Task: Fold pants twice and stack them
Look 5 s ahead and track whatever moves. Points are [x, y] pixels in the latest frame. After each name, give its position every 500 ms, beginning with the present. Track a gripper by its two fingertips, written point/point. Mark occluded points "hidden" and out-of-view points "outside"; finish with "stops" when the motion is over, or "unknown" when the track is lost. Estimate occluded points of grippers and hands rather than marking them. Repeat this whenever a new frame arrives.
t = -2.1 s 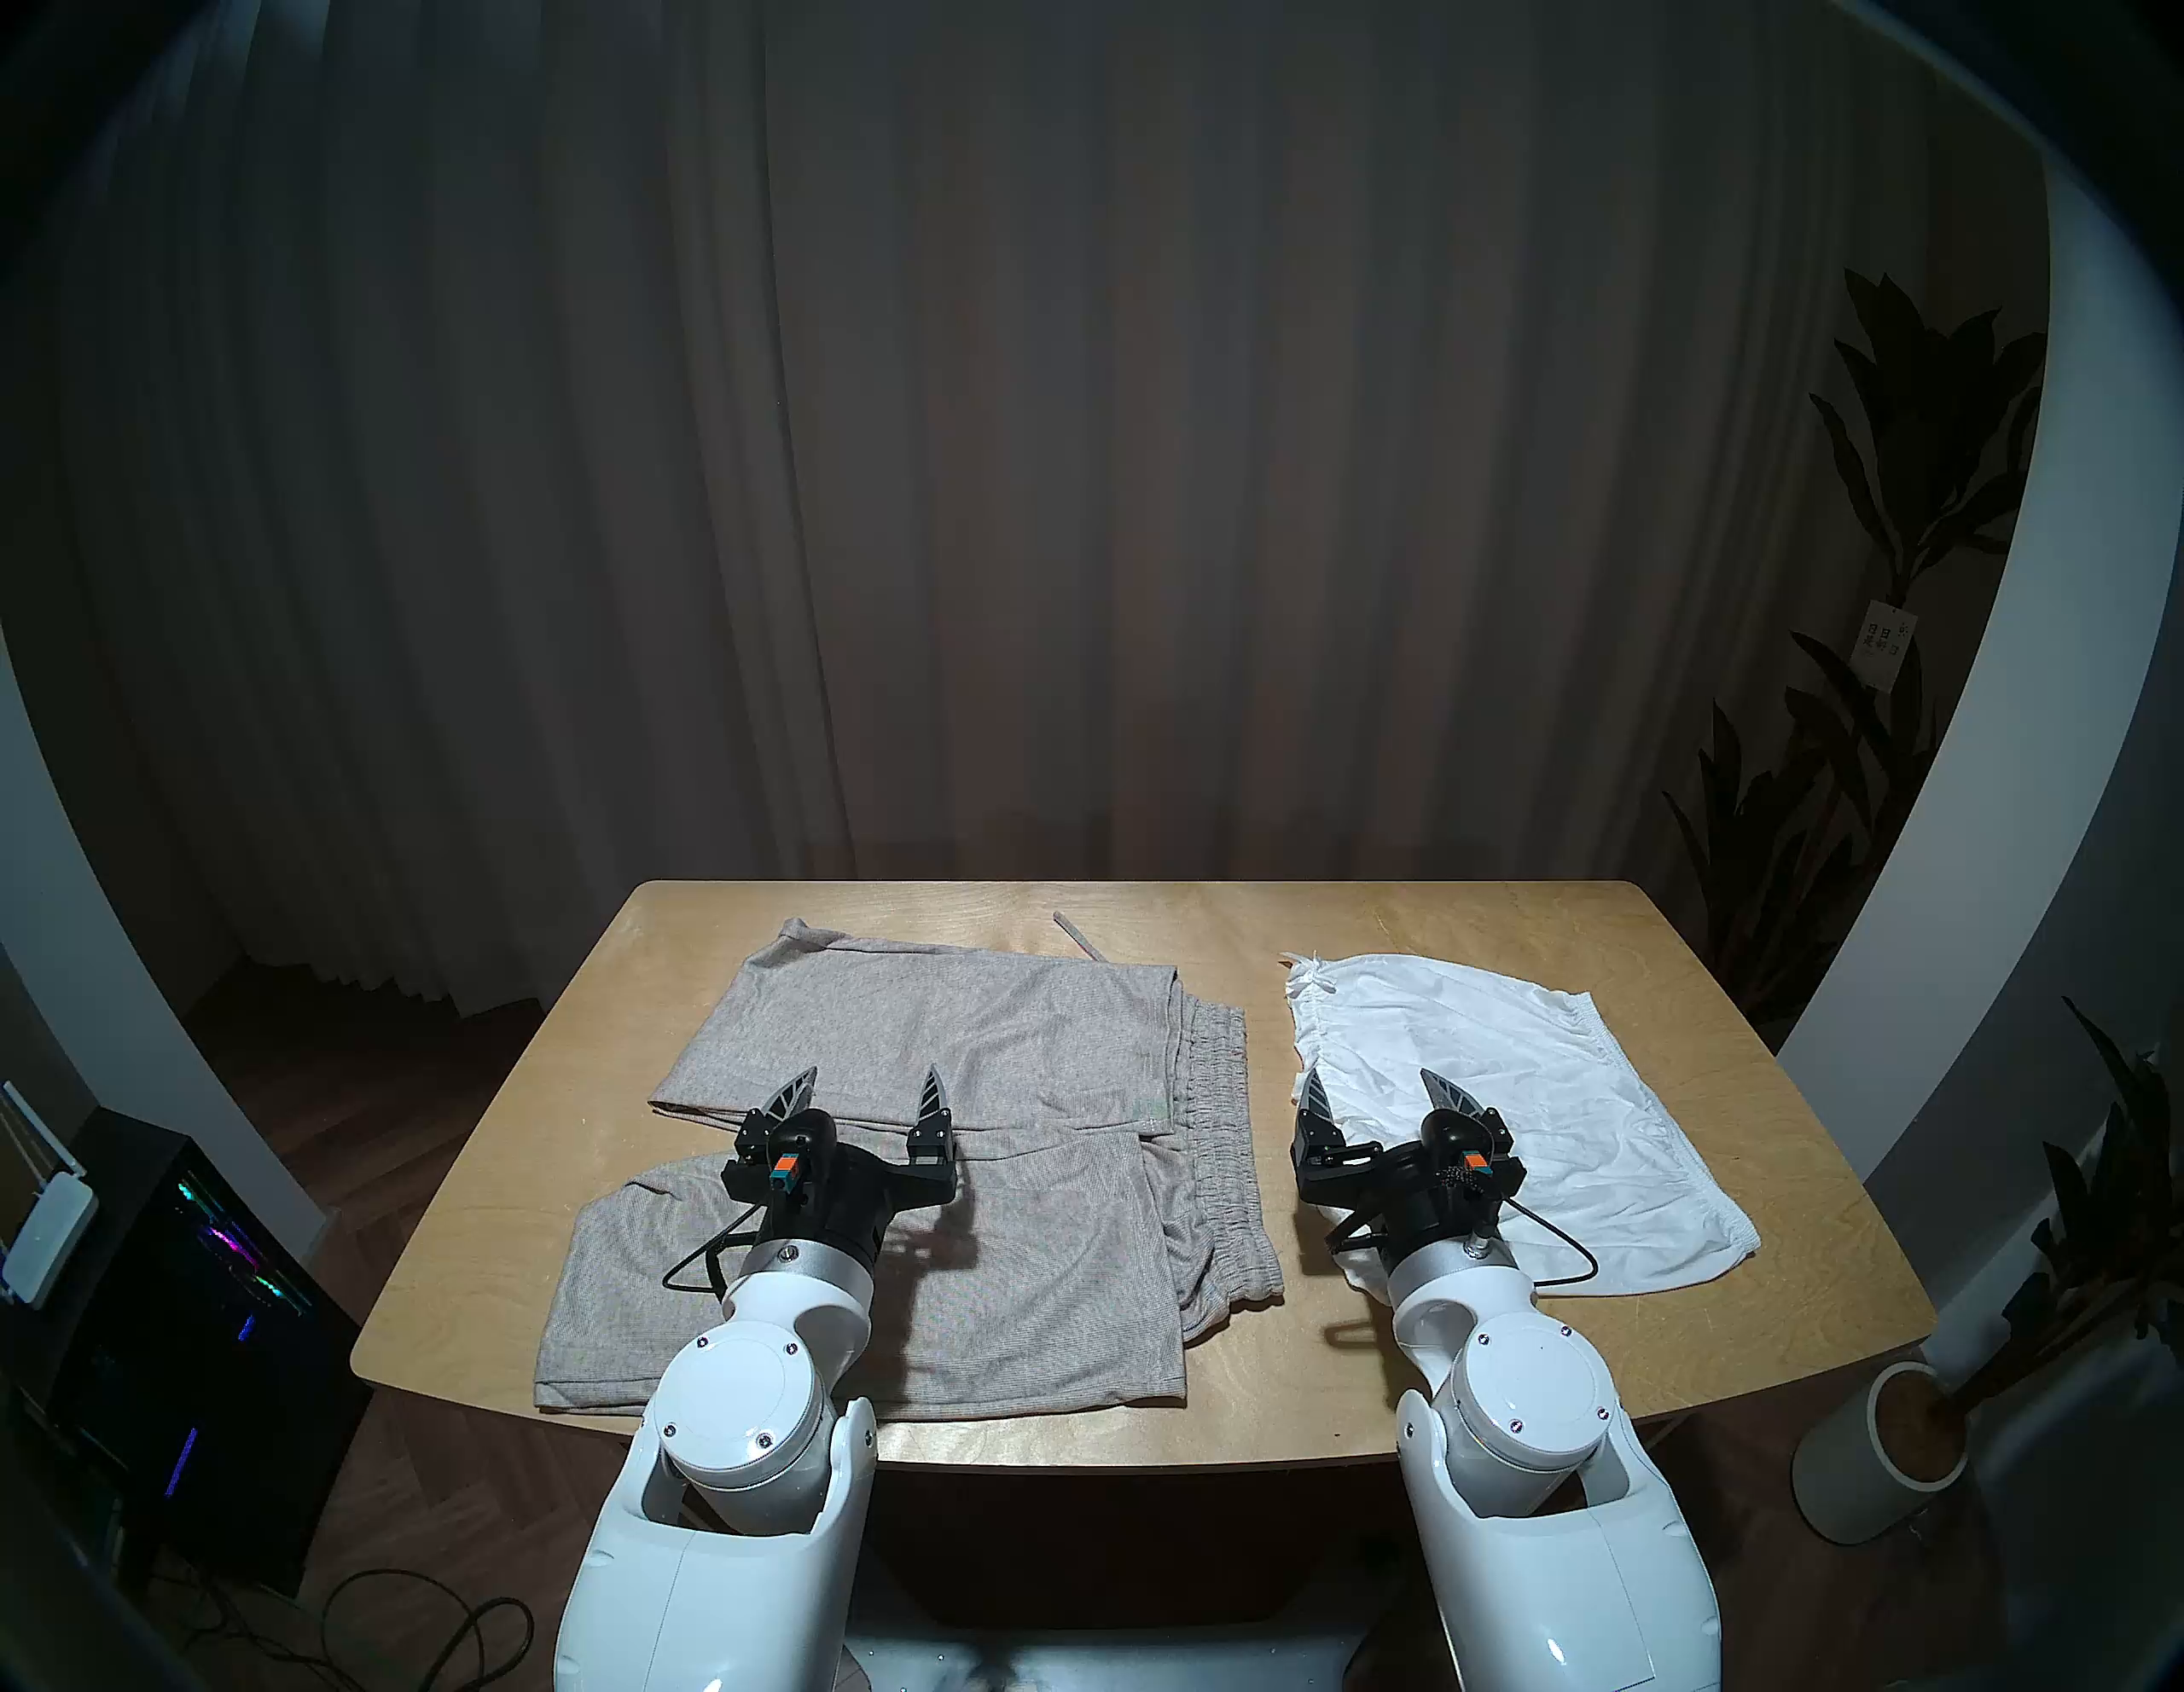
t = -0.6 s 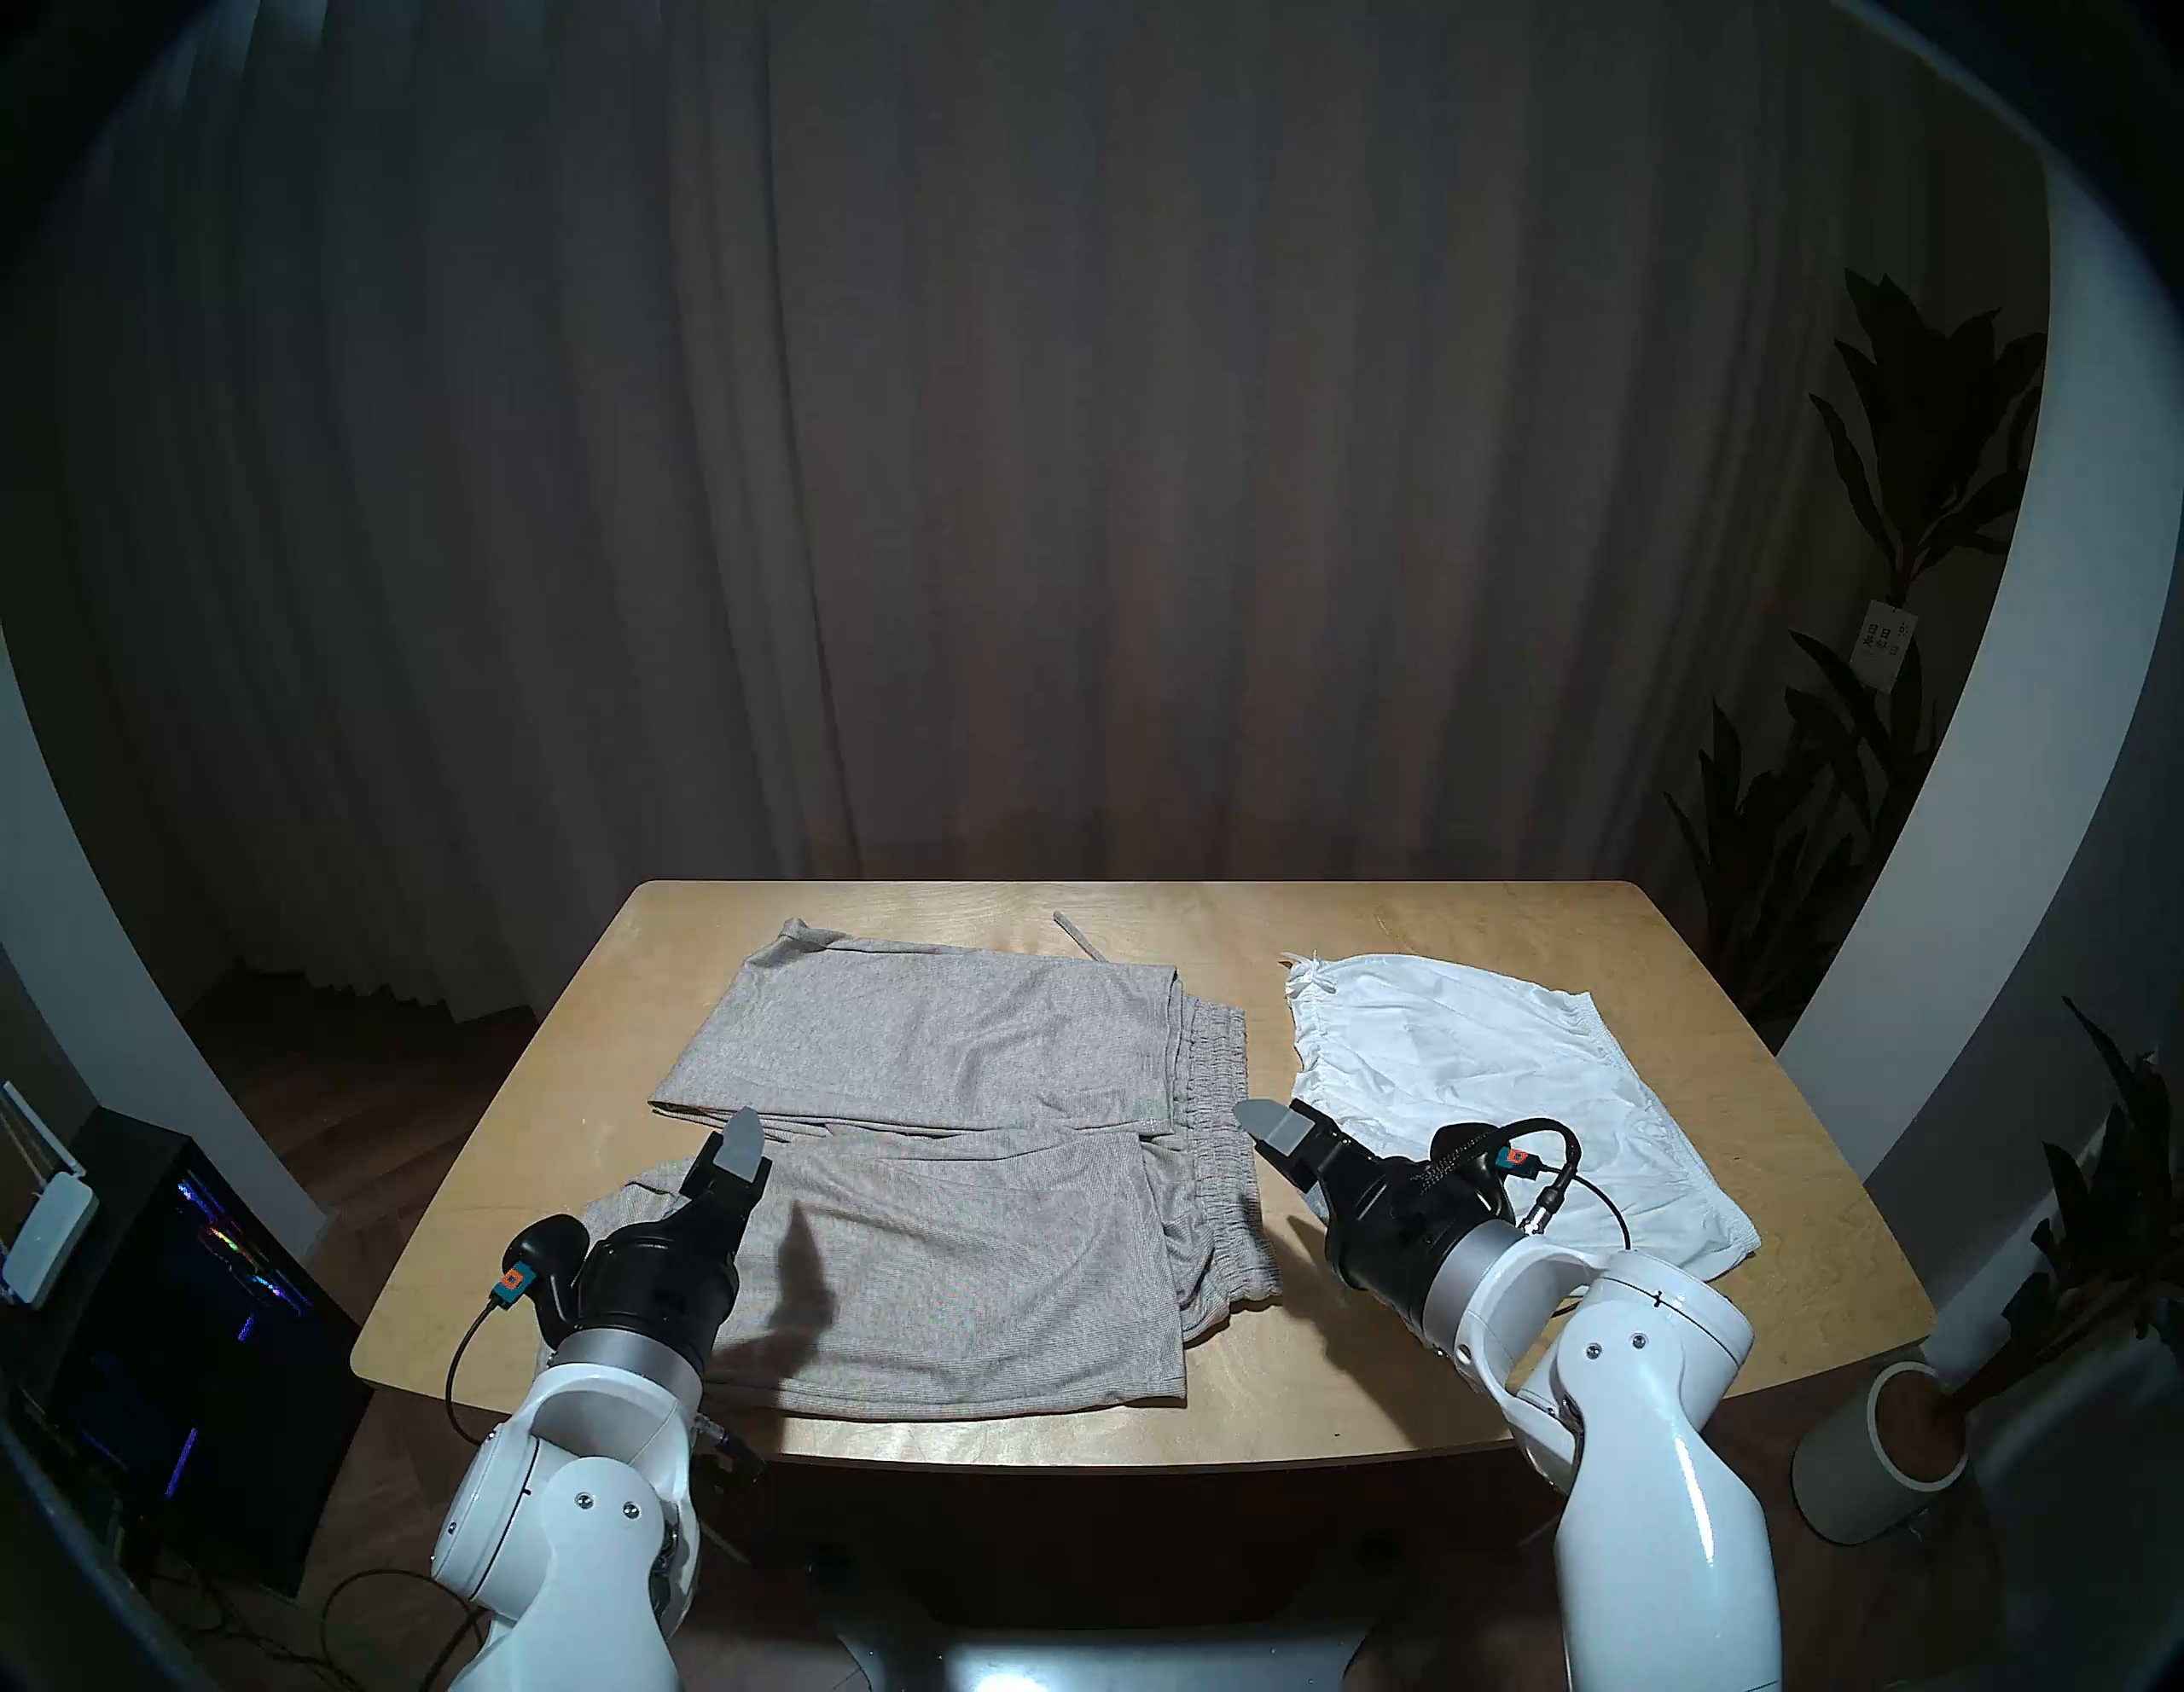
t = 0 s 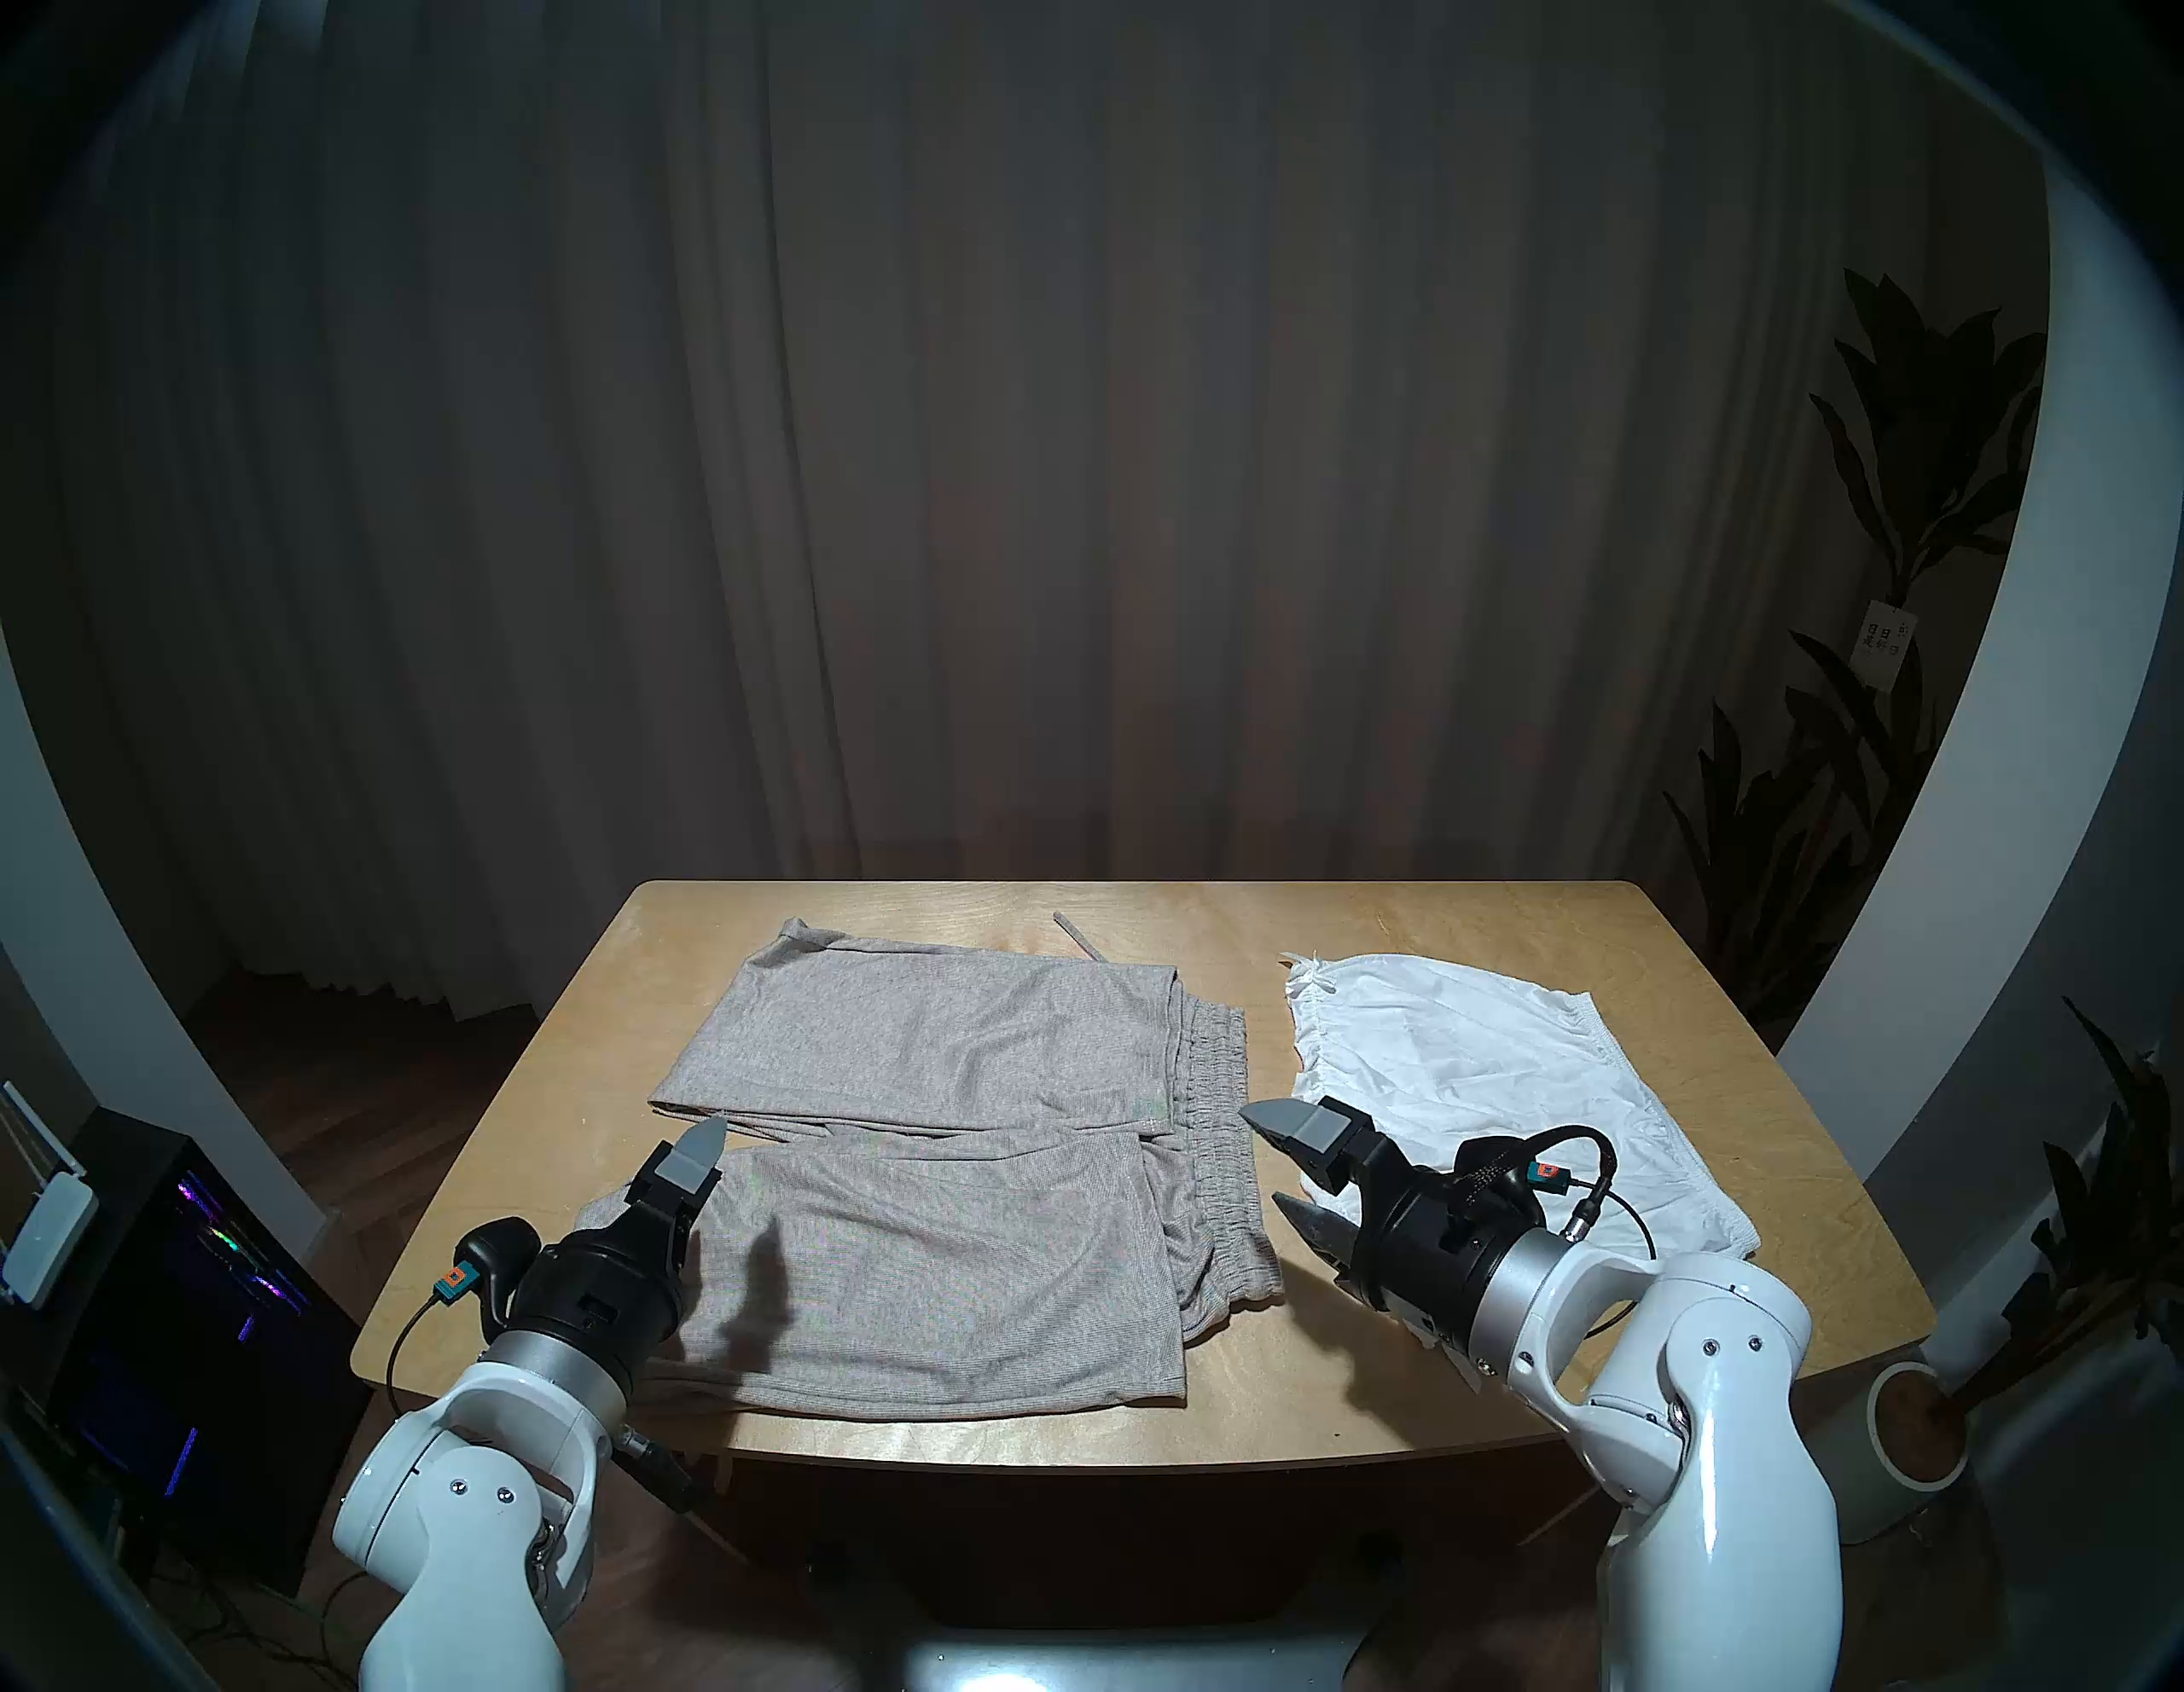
robot's left gripper: [683, 1198]/[723, 1126] [653, 1259]/[687, 1186] [614, 1313]/[634, 1235] [621, 1332]/[633, 1259] [604, 1390]/[615, 1312] [603, 1418]/[616, 1334] [606, 1415]/[622, 1326] [606, 1413]/[627, 1326] [606, 1404]/[629, 1317] [612, 1390]/[636, 1303] [614, 1389]/[643, 1303]
robot's right gripper: [1272, 1193]/[1242, 1114] [1270, 1207]/[1282, 1106] [1300, 1258]/[1340, 1142] [1272, 1293]/[1310, 1174] [1274, 1303]/[1304, 1183] [1263, 1323]/[1287, 1206] [1260, 1316]/[1281, 1200] [1250, 1348]/[1269, 1228] [1251, 1369]/[1263, 1250] [1233, 1373]/[1227, 1267] [1216, 1380]/[1200, 1282]

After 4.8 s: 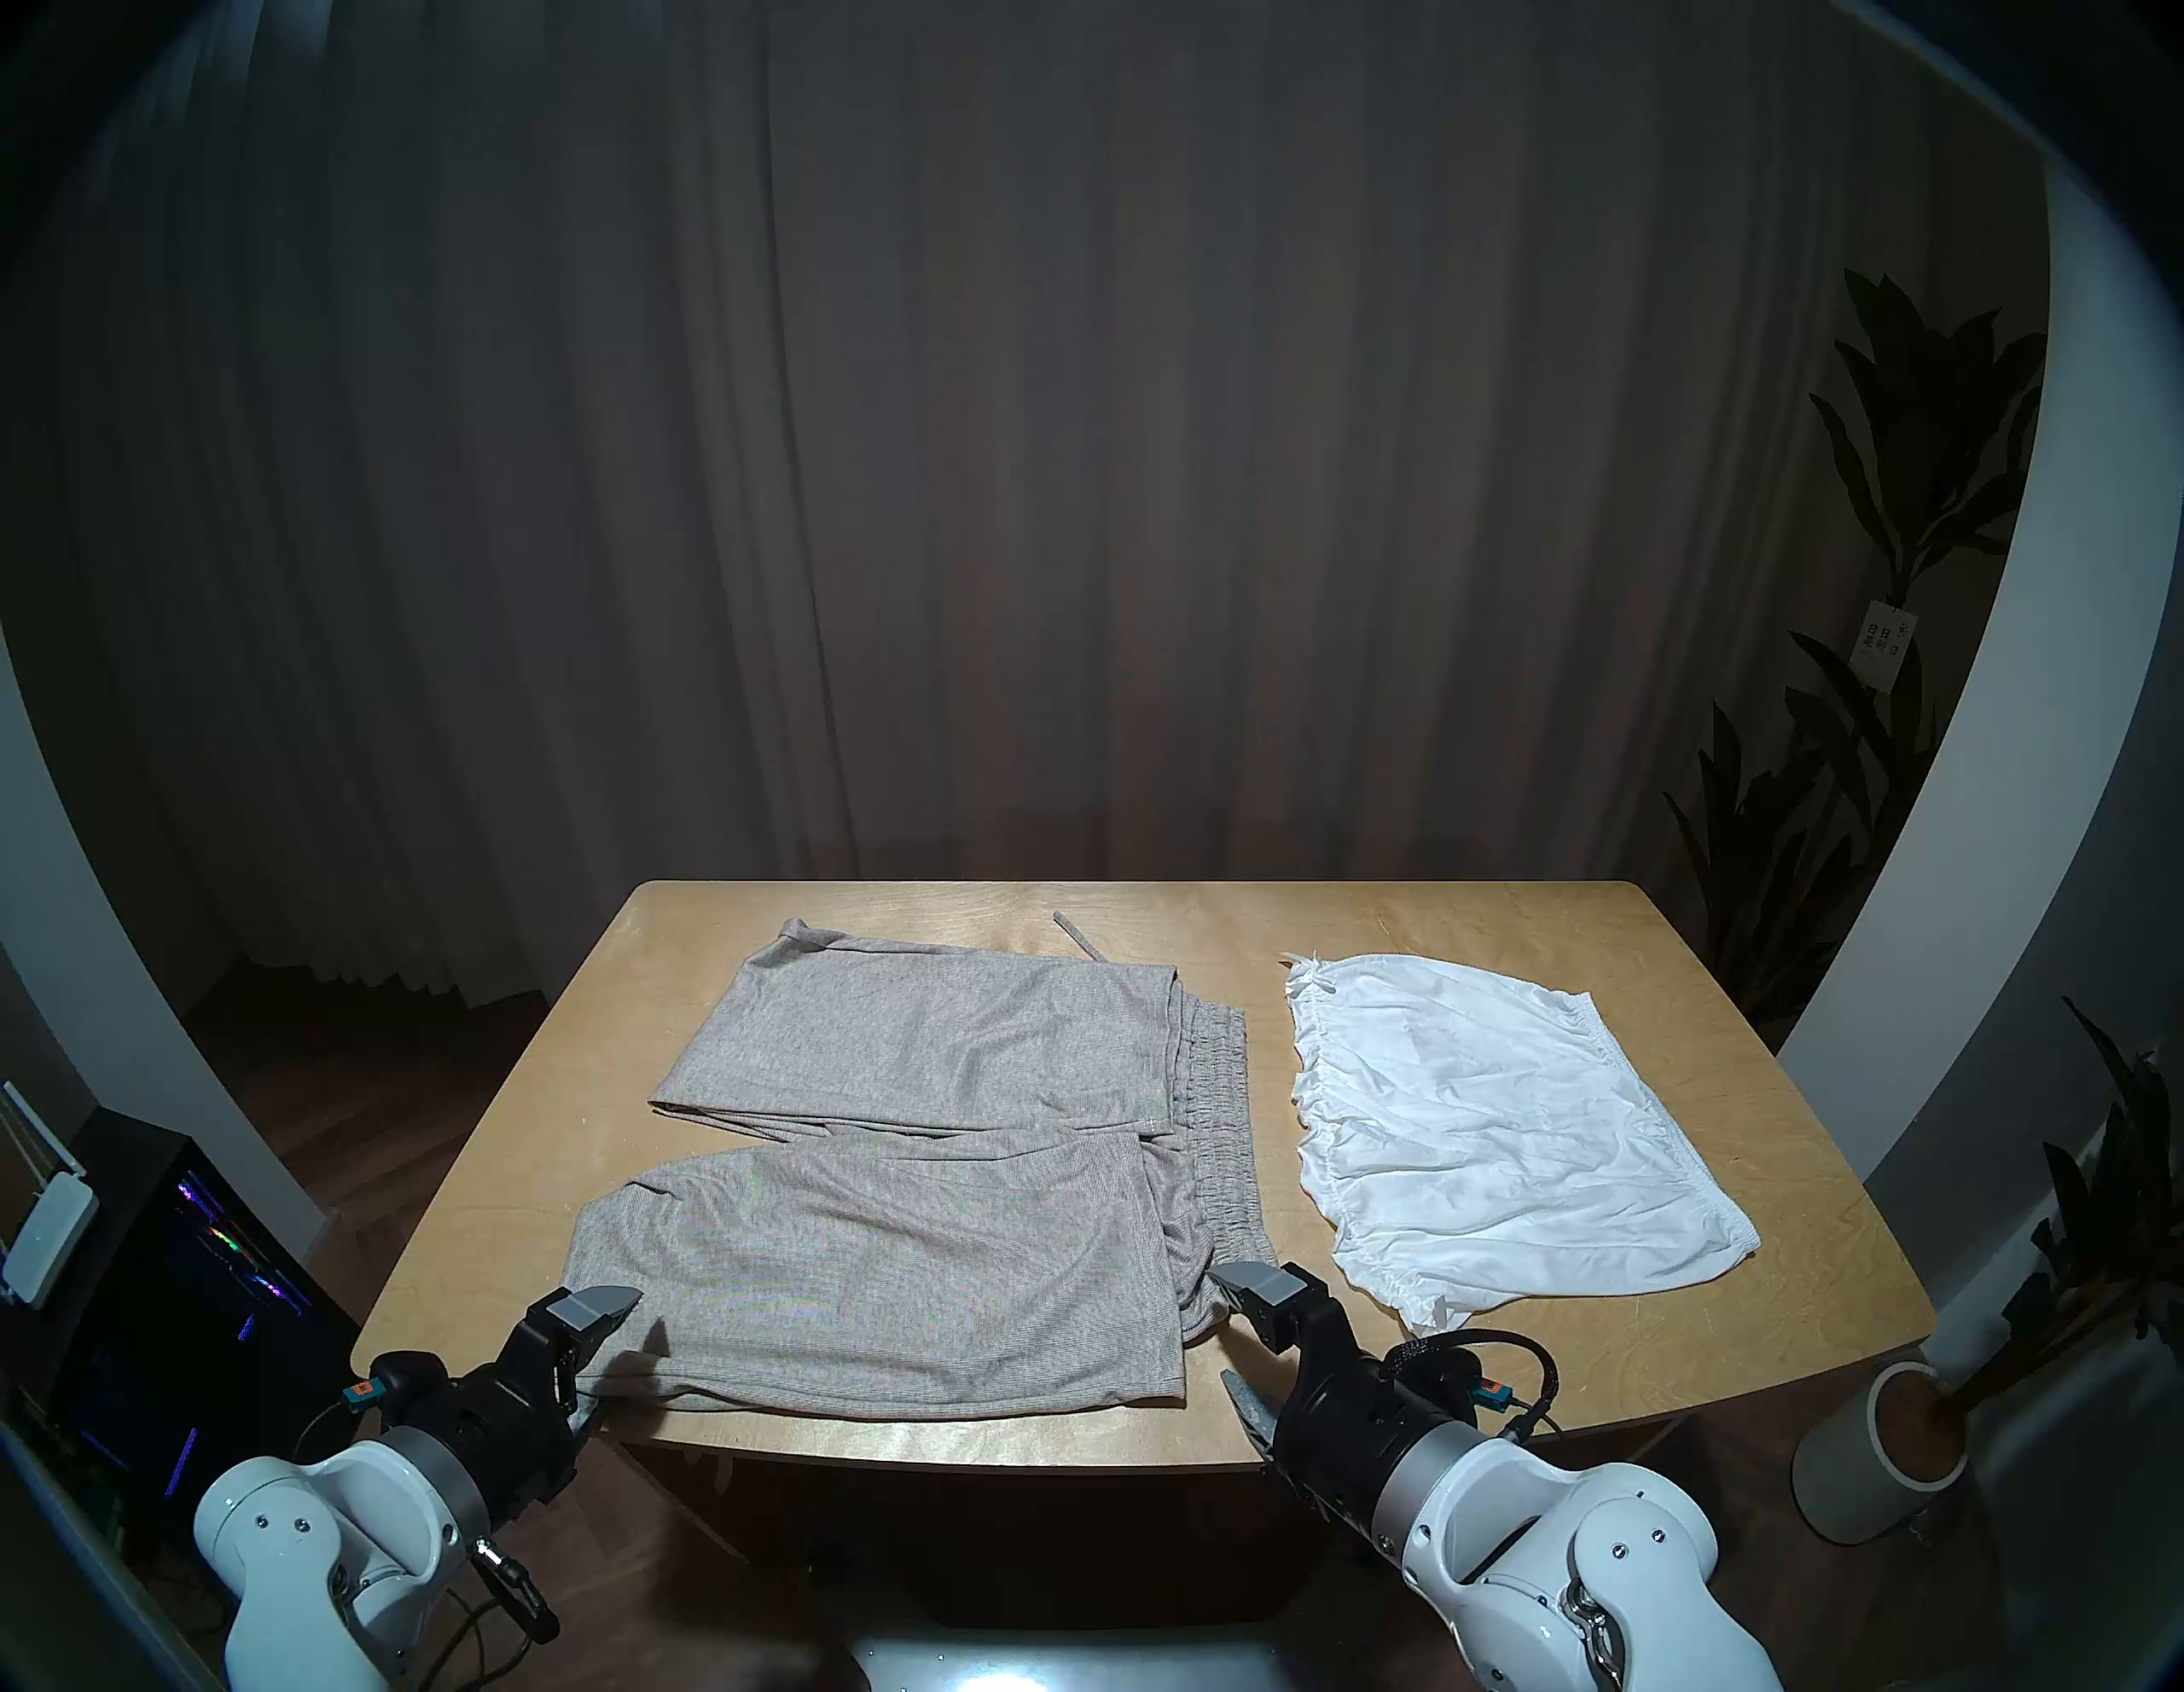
grey drawstring pants: [928, 1187] [928, 1187] [928, 1187] [928, 1187] [928, 1187] [930, 1185] [932, 1184] [934, 1175] [943, 1152] [951, 1118] [944, 1100]
robot's left gripper: [613, 1388]/[640, 1301] [614, 1385]/[645, 1298] [621, 1354]/[653, 1268] [623, 1348]/[654, 1268] [622, 1354]/[652, 1279] [649, 1324]/[655, 1308] [652, 1327]/[653, 1324] [640, 1321]/[641, 1318] [658, 1267]/[659, 1264] [667, 1199]/[669, 1197] [668, 1149]/[670, 1146]
robot's right gripper: [1220, 1373]/[1207, 1274] [1209, 1383]/[1188, 1286] [1171, 1342]/[1151, 1247] [1158, 1316]/[1140, 1222] [1156, 1307]/[1146, 1257] [1154, 1292]/[1151, 1272] [1174, 1287]/[1174, 1284] [1178, 1288]/[1177, 1285] [1193, 1261]/[1192, 1258] [1193, 1179]/[1192, 1176] [1192, 1147]/[1191, 1144]

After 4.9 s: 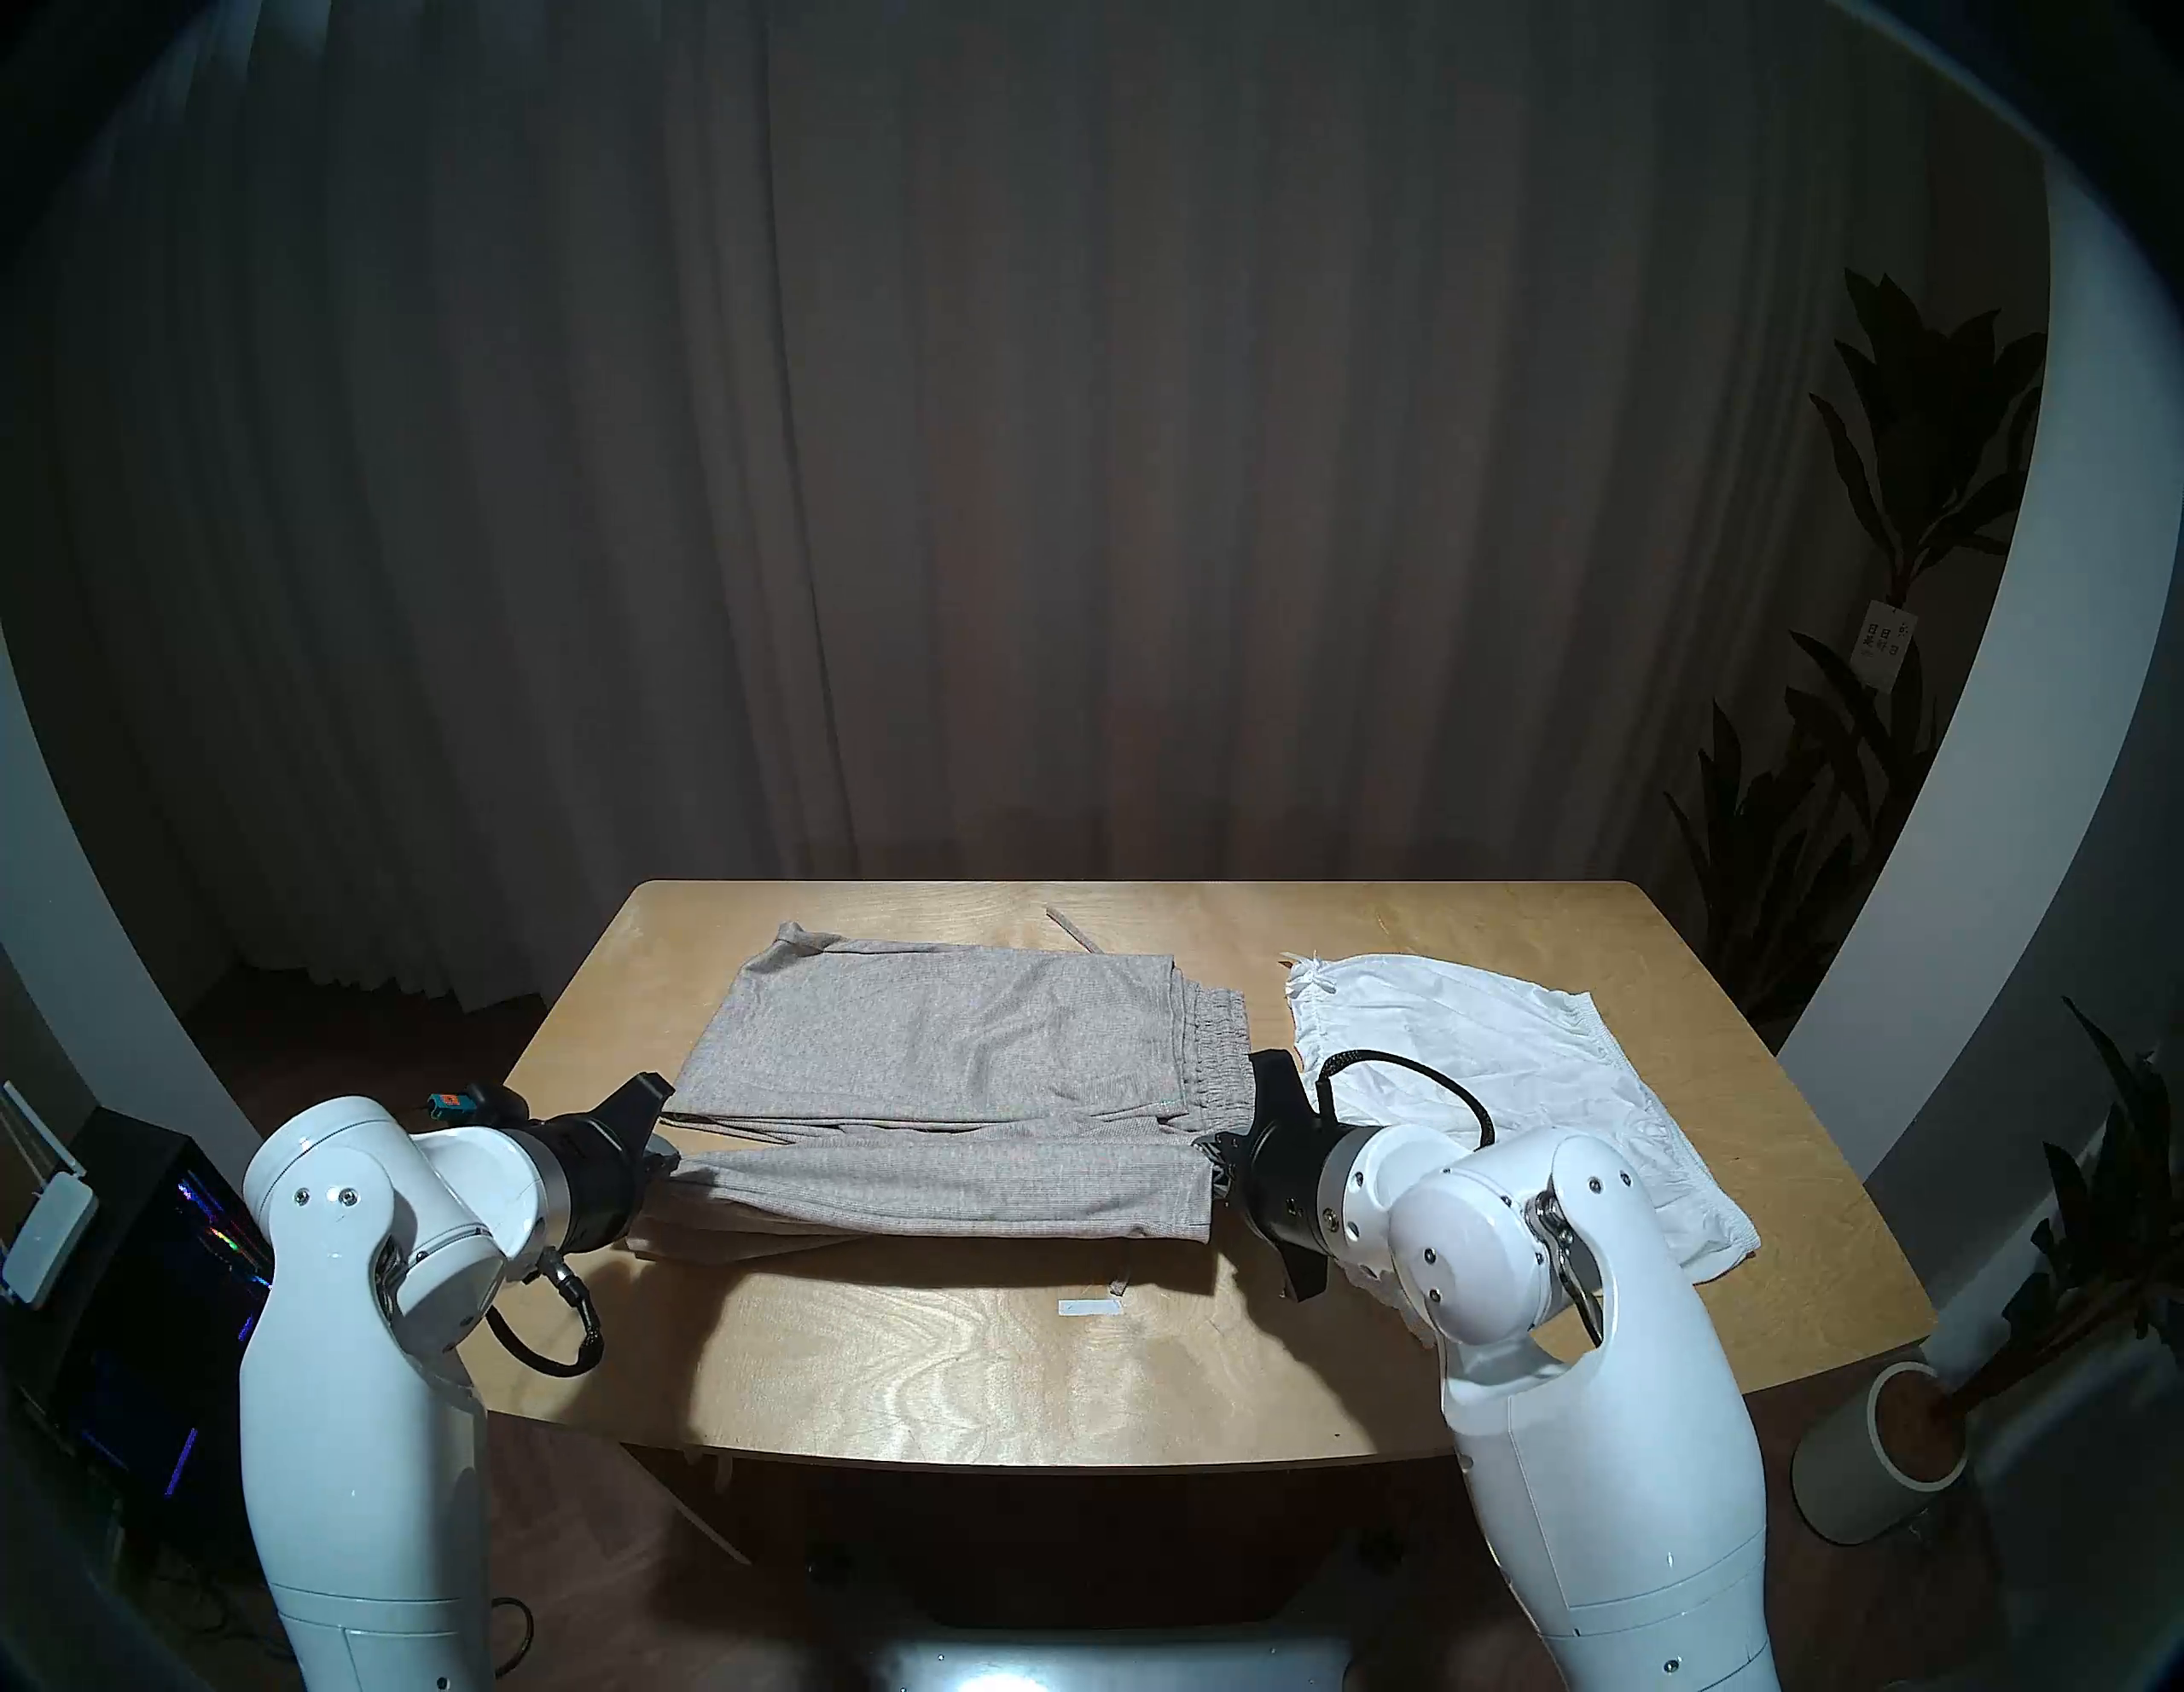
grey drawstring pants: [945, 1102] [937, 1090] [935, 1083] [938, 1073] [942, 1065] [947, 1056] [951, 1047] [955, 1038] stops
robot's left gripper: [668, 1158]/[670, 1156] [678, 1094]/[680, 1091] [691, 1066]/[693, 1063] [700, 1025]/[702, 1023] [706, 991]/[708, 989] [725, 964]/[727, 962] [741, 938]/[743, 936] [762, 931]/[764, 929] [765, 924]/[766, 922] [758, 921]/[760, 919] [747, 922]/[791, 879]
robot's right gripper: [1194, 1153]/[1193, 1149] [1185, 1118]/[1185, 1115] [1167, 1070]/[1167, 1066] [1159, 1042]/[1159, 1039] [1159, 1007]/[1160, 1004] [1152, 984]/[1153, 981] [1151, 962]/[1152, 959] [1155, 944]/[1155, 942] [1153, 936]/[1154, 934] [1142, 933]/[1143, 931] [1132, 925]/[1133, 923]

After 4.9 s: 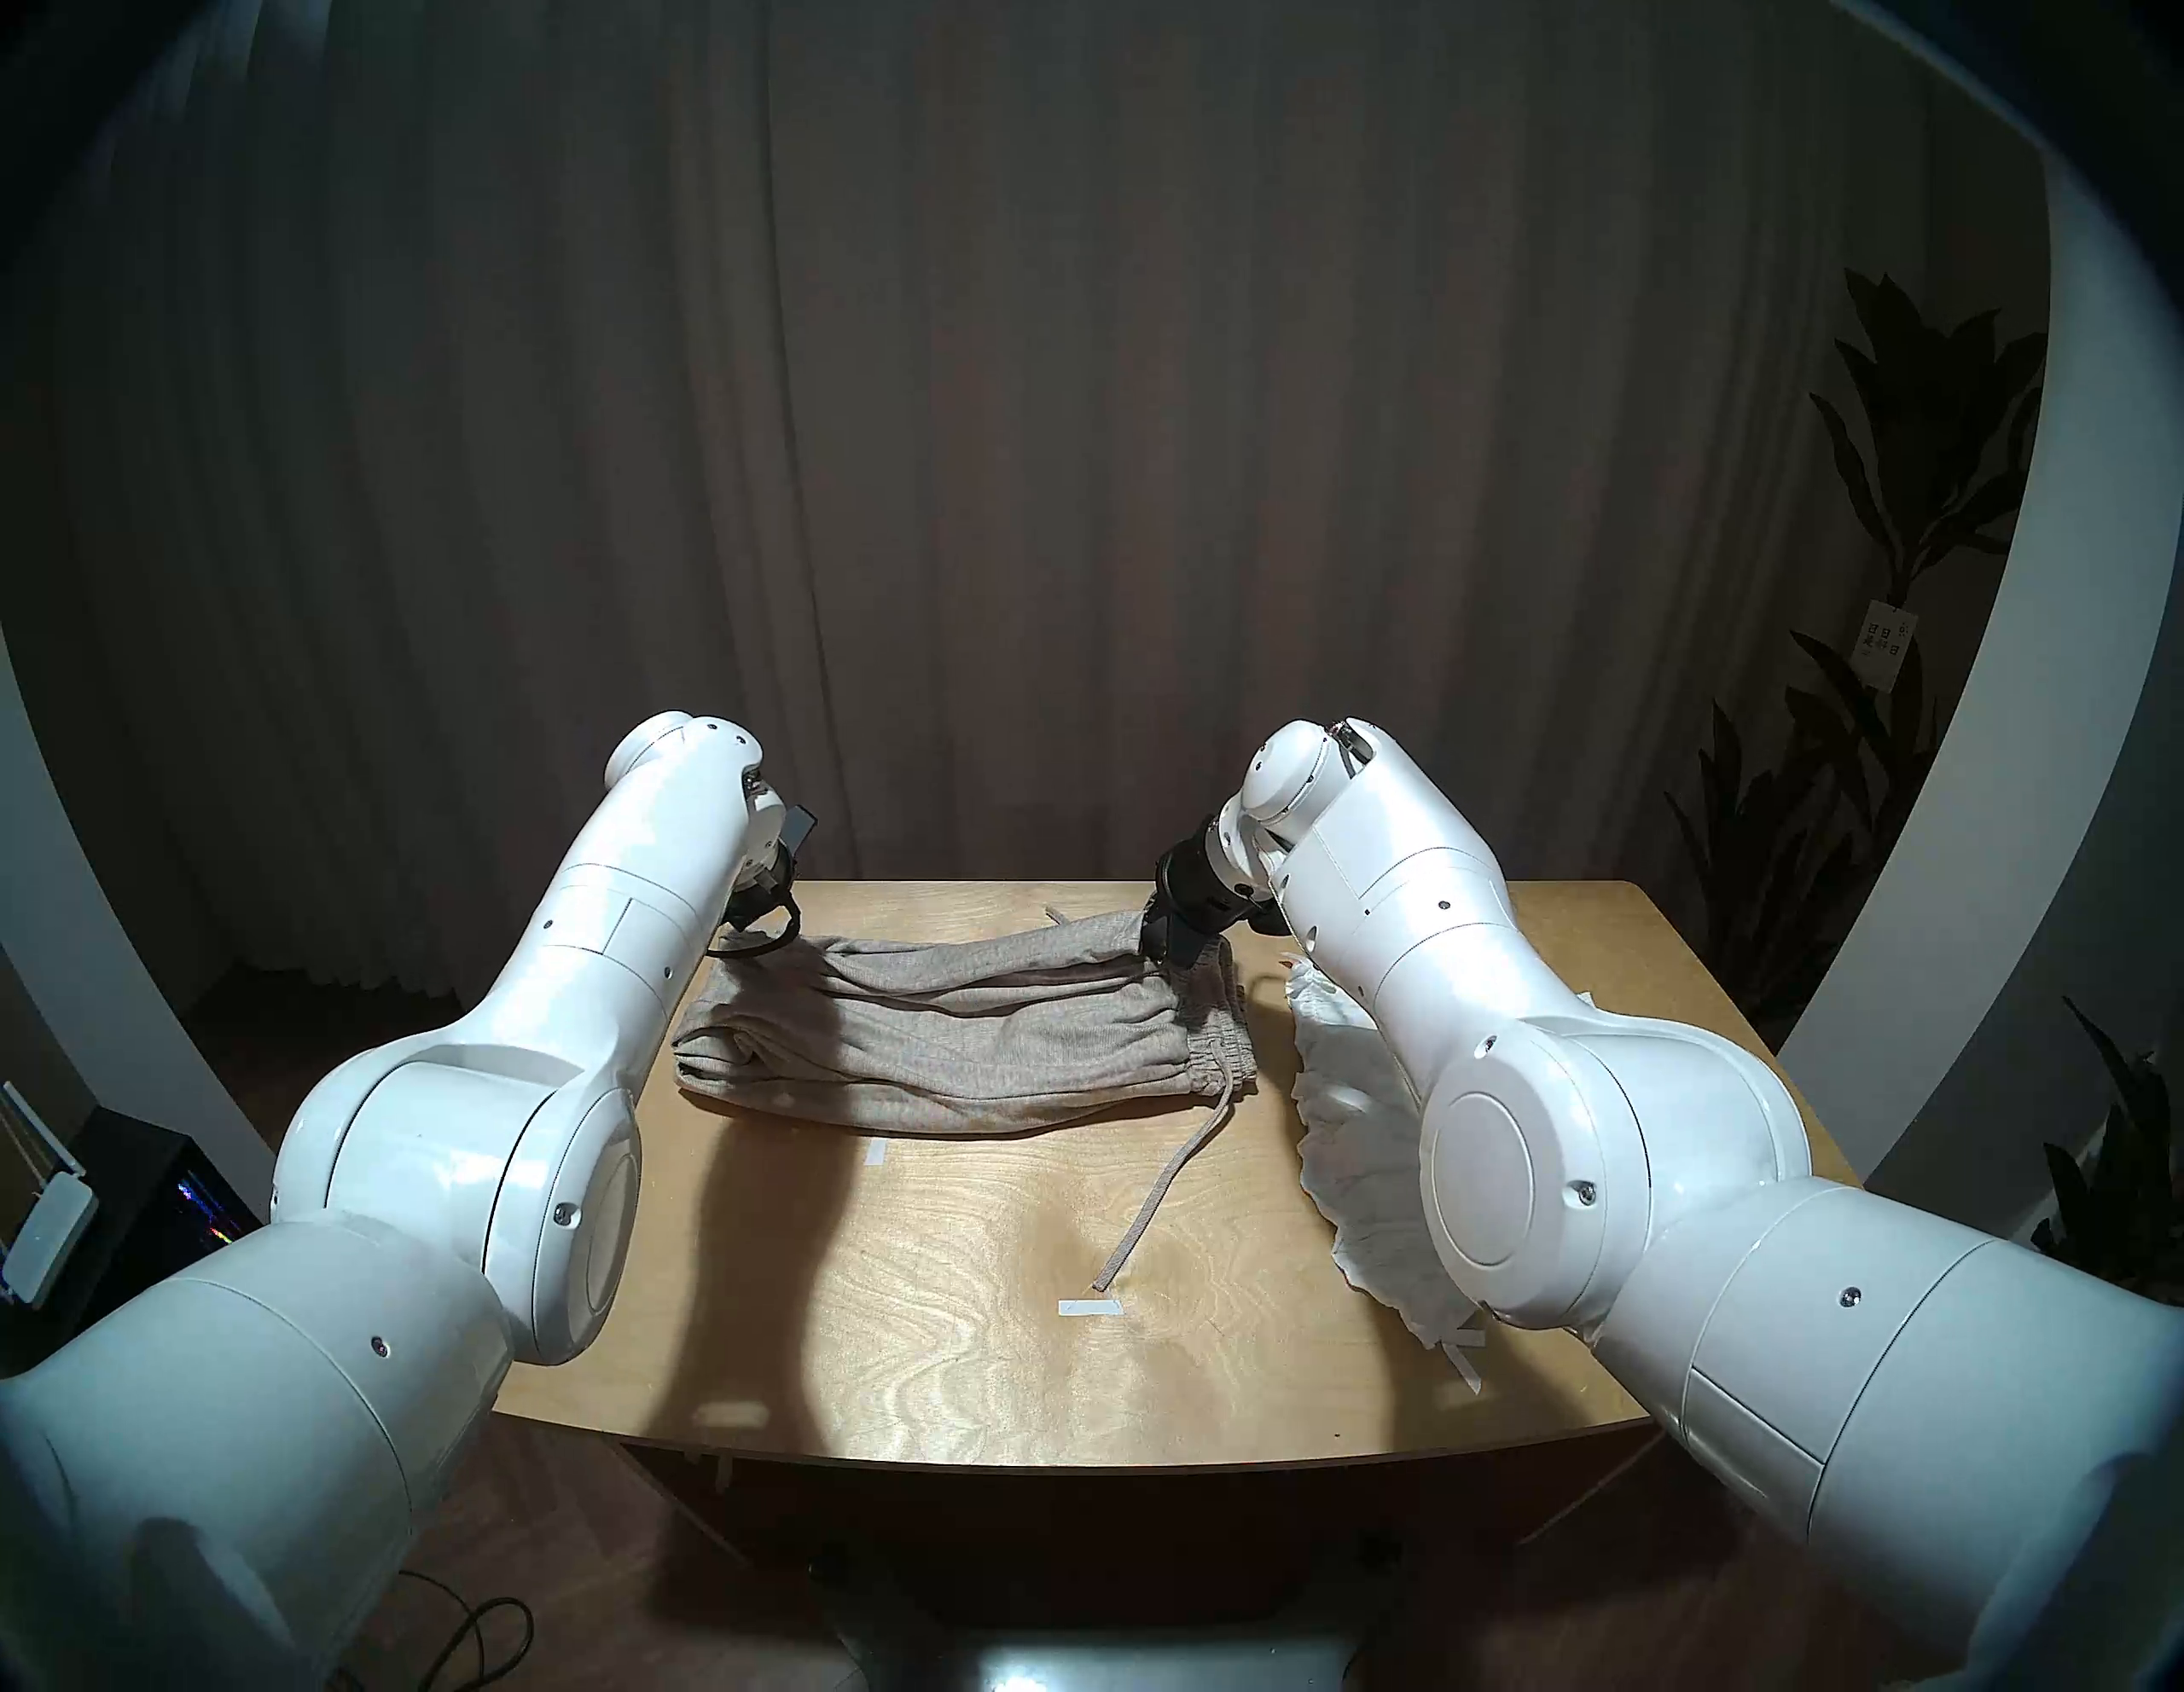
robot's left gripper: [743, 927]/[790, 882] [771, 899]/[792, 879] [747, 888]/[805, 832] [709, 869]/[764, 810] [659, 889]/[711, 827] [608, 939]/[658, 875] [575, 921]/[622, 854] [580, 927]/[623, 859] [595, 927]/[641, 861] [616, 915]/[668, 854] [638, 913]/[698, 860]
robot's right gripper: [1133, 927]/[1135, 925] [1127, 919]/[1131, 910] [1108, 929]/[1139, 861] [1107, 903]/[1143, 837] [1106, 868]/[1143, 801] [1133, 838]/[1165, 766] [1141, 805]/[1168, 729] [1117, 799]/[1137, 719] [1129, 833]/[1132, 750] [1174, 863]/[1162, 783] [1217, 871]/[1189, 797]

